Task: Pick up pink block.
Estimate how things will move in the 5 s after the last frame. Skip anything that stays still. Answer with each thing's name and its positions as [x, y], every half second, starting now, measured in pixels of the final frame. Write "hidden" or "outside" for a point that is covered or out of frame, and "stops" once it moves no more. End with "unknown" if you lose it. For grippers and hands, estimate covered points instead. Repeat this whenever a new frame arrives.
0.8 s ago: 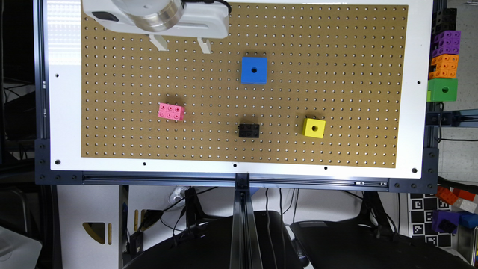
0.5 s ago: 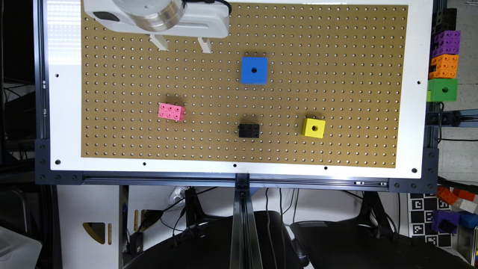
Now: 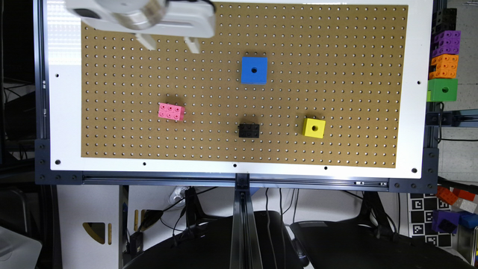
gripper: [168, 44] [143, 72] [136, 81] [144, 96] [153, 101] [163, 111] [168, 112] [171, 112] [172, 113] [170, 113] [161, 112]

